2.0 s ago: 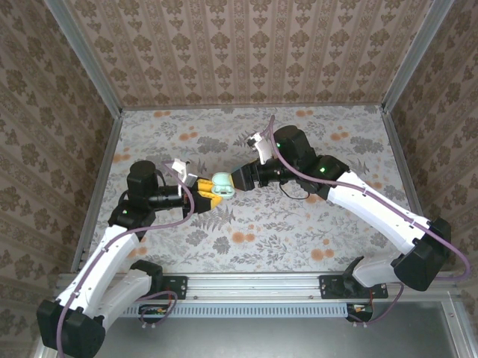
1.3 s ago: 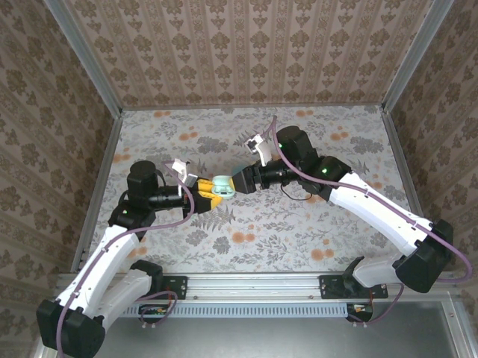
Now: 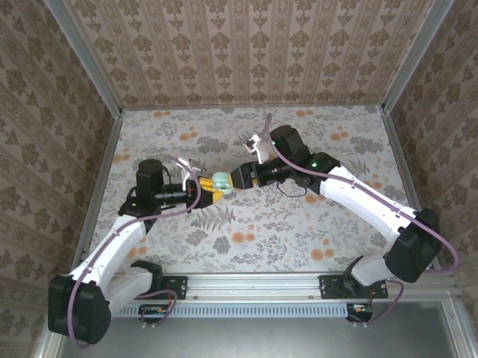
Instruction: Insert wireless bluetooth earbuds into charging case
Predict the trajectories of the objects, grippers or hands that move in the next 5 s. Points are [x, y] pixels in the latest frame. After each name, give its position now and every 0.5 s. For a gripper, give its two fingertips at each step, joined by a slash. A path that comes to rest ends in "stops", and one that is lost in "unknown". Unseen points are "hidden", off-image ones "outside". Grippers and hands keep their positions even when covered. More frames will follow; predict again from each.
mint green charging case: [222, 183] [199, 175] [173, 173] [165, 173] [162, 173] [162, 173] [164, 172] [172, 173] [178, 174] [186, 175] [189, 175]
robot's left gripper: [219, 186]/[221, 191] [195, 180]/[199, 183] [169, 179]/[174, 179] [163, 180]/[168, 179] [162, 180]/[167, 179] [162, 181]/[167, 180] [163, 180]/[168, 179] [173, 181]/[177, 180] [177, 181]/[181, 181] [186, 182]/[191, 182] [188, 182]/[192, 182]
robot's right gripper: [229, 180]/[241, 177] [236, 172]/[248, 173] [201, 216]/[213, 213] [184, 218]/[193, 209] [186, 224]/[193, 214] [191, 216]/[195, 212] [220, 210]/[224, 206] [262, 202]/[271, 201] [258, 193]/[269, 195] [265, 199]/[272, 202] [265, 200]/[270, 202]

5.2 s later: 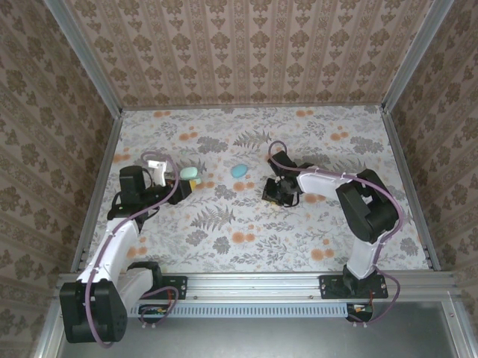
mint green charging case: [190, 175] [207, 174] [231, 178] [234, 179] [232, 180] [232, 181] [232, 182] [232, 184] [202, 169] [176, 157] hidden
robot's left gripper: [189, 182]/[193, 182] [205, 179]/[209, 182] [229, 181]/[232, 186] [231, 179]/[234, 186] [231, 180]/[235, 187] [232, 182]/[235, 189] [232, 182]/[235, 189] [229, 183]/[233, 190] [202, 169]/[207, 174] [168, 160]/[173, 160] [168, 148]/[174, 146]
robot's right gripper: [264, 199]/[268, 201] [267, 187]/[270, 188] [253, 183]/[256, 183] [237, 182]/[240, 182] [233, 179]/[236, 178] [230, 181]/[235, 180] [227, 183]/[236, 182] [230, 171]/[238, 171] [233, 162]/[241, 162] [191, 151]/[200, 149] [196, 147]/[205, 147]

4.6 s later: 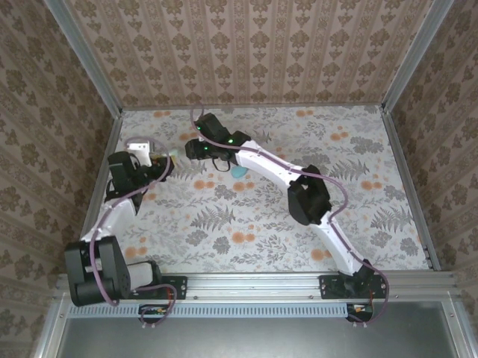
mint green charging case: [173, 155] hidden hidden hidden hidden hidden hidden hidden hidden hidden [197, 186]
robot's left gripper: [166, 157]/[172, 157] [170, 147]/[176, 145] [177, 145]/[182, 143] [180, 150]/[185, 147] [183, 169]/[188, 166] [171, 175]/[177, 171] [175, 171]/[181, 168] [185, 196]/[192, 194] [164, 183]/[172, 182] [178, 182]/[185, 186] [194, 185]/[198, 192]
robot's right gripper: [188, 149]/[197, 148] [200, 150]/[208, 149] [221, 156]/[230, 156] [230, 156]/[239, 156] [236, 161]/[244, 161] [239, 166]/[247, 167] [236, 169]/[244, 169] [236, 174]/[244, 174] [214, 184]/[222, 182] [205, 200]/[212, 198] [206, 203]/[211, 198]

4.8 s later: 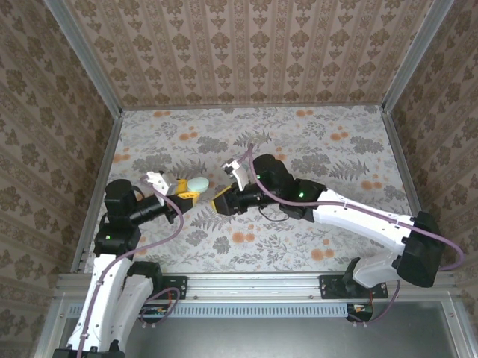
mint green charging case: [197, 185] [198, 188] [199, 190] [200, 191] [200, 191] [187, 191] [172, 190] [156, 190] [150, 192] stops
robot's left gripper: [192, 185]/[197, 191] [195, 186]/[199, 193] [195, 190]/[199, 197] [197, 193]/[201, 200] [198, 193]/[202, 200] [196, 192]/[201, 199] [193, 187]/[197, 193] [158, 188]/[166, 189] [145, 194]/[153, 193] stops
robot's right gripper: [211, 203]/[216, 198] [202, 199]/[207, 194] [202, 193]/[207, 189] [203, 189]/[209, 185] [199, 192]/[205, 188] [195, 193]/[202, 188] [198, 187]/[204, 183] [199, 181]/[206, 179] [182, 211]/[188, 204] [185, 212]/[189, 203] [190, 206]/[192, 201]

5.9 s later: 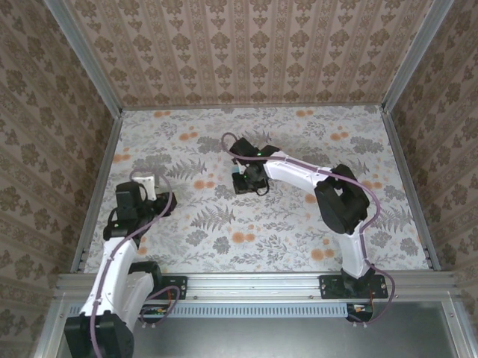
mint green charging case: hidden hidden hidden hidden hidden hidden hidden hidden [213, 189] [221, 186] [221, 184]
robot's left gripper: [167, 197]/[173, 196] [196, 195]/[202, 196] [197, 196]/[204, 196] [197, 195]/[203, 196] [197, 195]/[203, 196] [196, 195]/[202, 196] [196, 196]/[202, 197] [196, 196]/[202, 197] [210, 189]/[215, 192] [220, 185]/[223, 191] [218, 182]/[221, 188]
robot's right gripper: [238, 191]/[241, 190] [252, 205]/[256, 204] [251, 206]/[260, 204] [244, 195]/[255, 193] [244, 201]/[255, 201] [240, 201]/[251, 201] [243, 199]/[250, 198] [245, 203]/[250, 202] [242, 194]/[246, 193] [226, 203]/[229, 201] [225, 194]/[228, 192]

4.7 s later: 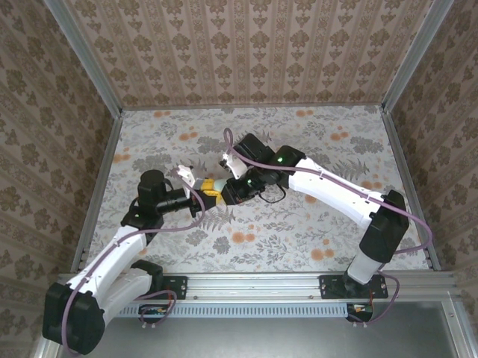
mint green charging case: [222, 186] [221, 183] [221, 182] [221, 183] [222, 182] [226, 189] [228, 195] [229, 192] stops
robot's right gripper: [224, 200]/[227, 198] [226, 192]/[229, 191] [227, 190]/[230, 189] [228, 189]/[231, 188] [229, 188]/[231, 187] [226, 177]/[228, 177] [224, 178]/[226, 177] [229, 182]/[231, 181] [227, 201]/[229, 200] [225, 190]/[227, 189] [226, 188]/[228, 187]

